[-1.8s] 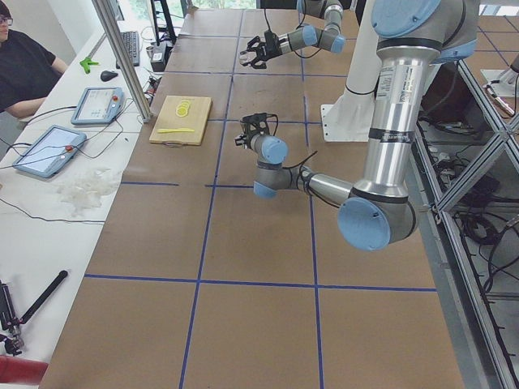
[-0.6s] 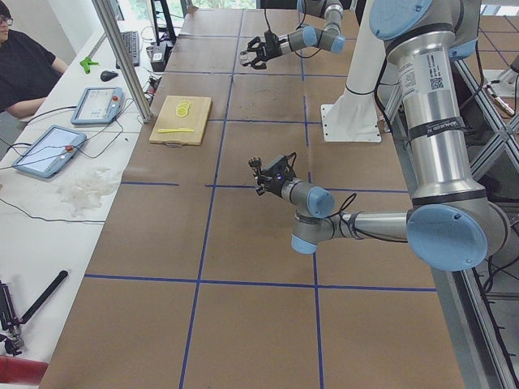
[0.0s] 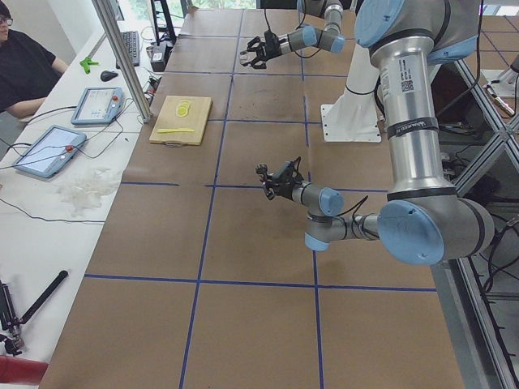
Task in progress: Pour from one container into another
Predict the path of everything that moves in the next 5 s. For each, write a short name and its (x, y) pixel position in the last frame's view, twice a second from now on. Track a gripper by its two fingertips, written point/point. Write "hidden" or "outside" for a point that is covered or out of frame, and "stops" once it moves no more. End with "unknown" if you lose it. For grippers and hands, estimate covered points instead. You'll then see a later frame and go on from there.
robot's left gripper: (261, 180)/(264, 177) (259, 186)/(261, 182) (258, 188)/(260, 184) (257, 192)/(258, 188) (258, 189)/(260, 185) (260, 186)/(262, 182) (261, 182)/(263, 178) (263, 182)/(266, 178) stops

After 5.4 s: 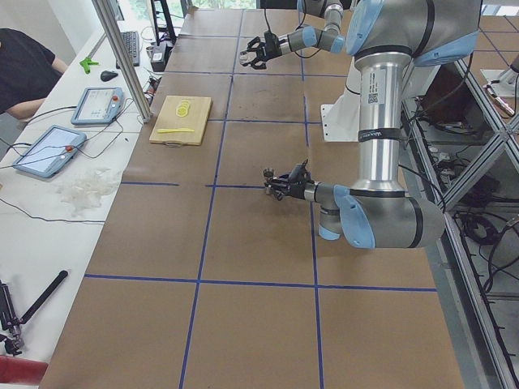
robot's left gripper: (265, 184)/(267, 181) (265, 184)/(267, 181) (265, 185)/(267, 181) (265, 184)/(267, 181) (265, 185)/(267, 182) (265, 186)/(268, 183) (264, 189)/(268, 183) (263, 193)/(273, 178) (263, 192)/(273, 176) (263, 189)/(274, 173) (263, 181)/(274, 165)

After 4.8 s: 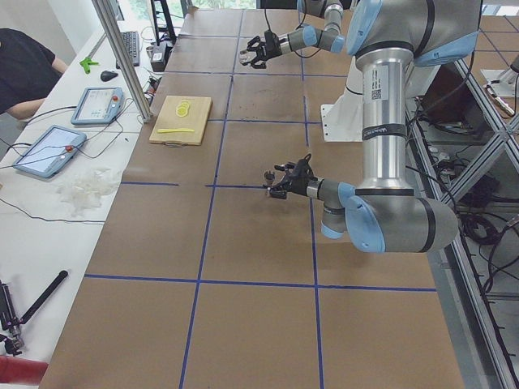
small clear glass cup: (244, 58) (244, 58) (244, 58) (244, 58) (244, 58) (244, 58) (245, 58) (245, 58) (249, 57) (252, 55) (255, 56)
robot's left gripper: (263, 185)/(274, 169) (263, 175)/(274, 159) (253, 175)/(267, 160) (225, 192)/(243, 182) (193, 224)/(215, 214) (165, 280)/(186, 263) (196, 311)/(209, 283) (222, 299)/(230, 269) (228, 292)/(236, 263) stops
robot's right gripper: (241, 65)/(238, 55) (241, 65)/(238, 55) (241, 65)/(239, 55) (241, 66)/(239, 56) (241, 66)/(239, 56) (241, 66)/(239, 56) (241, 66)/(239, 56) (241, 66)/(239, 56) (245, 65)/(243, 57) (249, 62)/(248, 55) (250, 63)/(250, 58)

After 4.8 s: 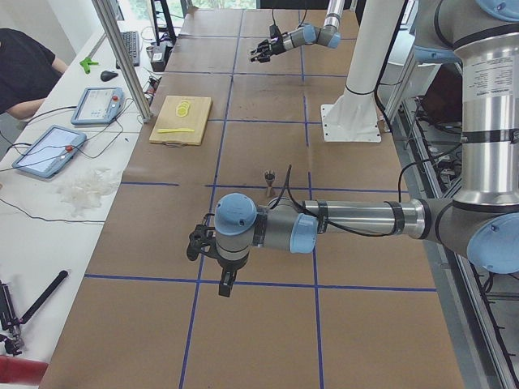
small clear glass cup: (254, 54) (257, 58) (260, 62) (263, 65) stops
robot's right gripper: (249, 62)/(249, 56) (251, 65)/(251, 59) (255, 69)/(256, 64) (258, 72)/(260, 67) (260, 73)/(261, 69) (260, 73)/(261, 68) (261, 75)/(263, 66) stops

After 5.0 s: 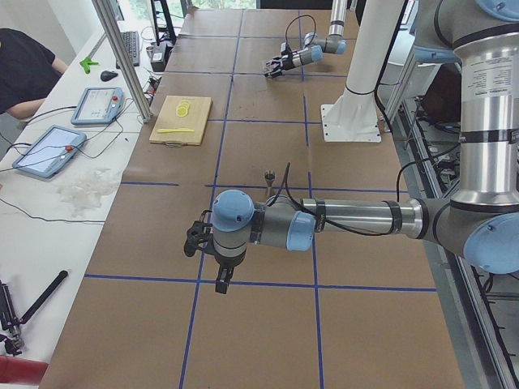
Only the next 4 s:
robot's right gripper: (264, 77)/(265, 67) (263, 73)/(265, 64) (263, 65)/(264, 55) (256, 60)/(257, 50) (246, 48)/(246, 37) (248, 23)/(246, 13) (261, 8)/outside (274, 12)/(273, 5) (275, 13)/(273, 6)

